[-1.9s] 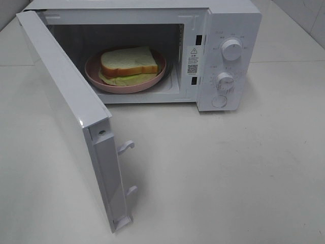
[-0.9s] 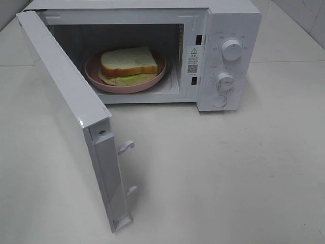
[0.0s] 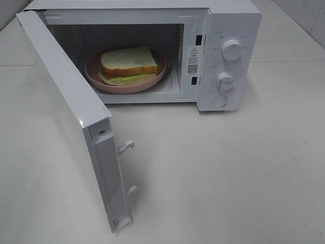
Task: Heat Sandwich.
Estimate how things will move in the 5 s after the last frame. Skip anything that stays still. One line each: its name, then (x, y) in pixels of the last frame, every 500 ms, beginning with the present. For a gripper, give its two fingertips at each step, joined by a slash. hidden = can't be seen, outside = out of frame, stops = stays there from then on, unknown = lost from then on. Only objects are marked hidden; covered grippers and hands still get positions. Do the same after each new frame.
white microwave door: (73, 110) (73, 110) (73, 110) (73, 110) (73, 110) (73, 110) (78, 108) (93, 102) (107, 93) (118, 79) (120, 69)
left gripper: outside outside outside outside outside outside outside outside (92, 82)/(95, 85) (121, 64)/(124, 66) (136, 52)/(139, 53)

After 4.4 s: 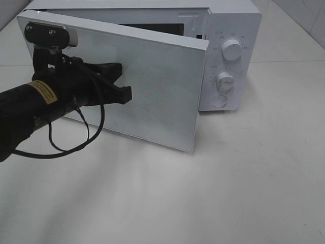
white microwave door: (117, 82) (120, 70) (120, 65) (121, 63) stops
left gripper: (118, 67)/(121, 69) (133, 53)/(136, 54) (148, 48)/(151, 50) (167, 45)/(170, 47) (171, 44)/(174, 45) (173, 47)/(176, 49) (177, 57)/(180, 58) (169, 60)/(172, 62) (155, 88)/(159, 90) (112, 102)/(117, 104) (75, 102)/(80, 104)

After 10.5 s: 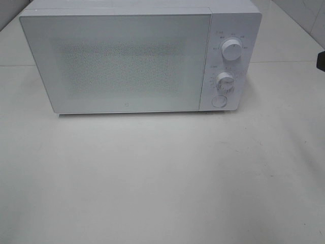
right gripper: (318, 62)/(319, 57) (294, 45)/(296, 40) (295, 52)/(298, 48) (258, 72)/(262, 69) (234, 96)/(238, 95) (234, 98)/(237, 96) (230, 93)/(233, 92) (218, 83)/(230, 83) (209, 81)/(234, 81) (206, 80)/(238, 81) (214, 80)/(234, 81)

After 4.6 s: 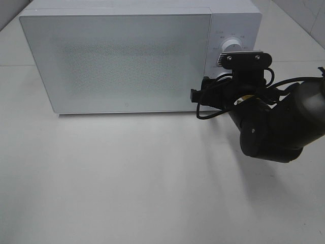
right gripper: (206, 80)/(239, 81) (214, 80)/(233, 81) (217, 80)/(232, 81) (218, 77)/(232, 83) (222, 75)/(229, 86) (225, 74)/(226, 88) (228, 74)/(224, 88) (229, 74)/(223, 88) (229, 74)/(223, 88) (226, 70)/(221, 94) (223, 66)/(218, 101)

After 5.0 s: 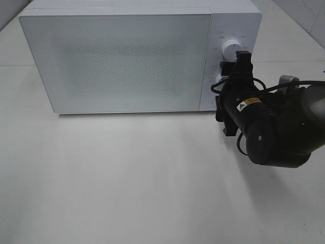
right gripper: (223, 66)/(218, 101) (229, 81)/(232, 116) (218, 90)/(231, 105) (210, 115)/(225, 101) (210, 143)/(225, 127) (234, 163)/(249, 144) (265, 170)/(277, 149) outside outside outside outside

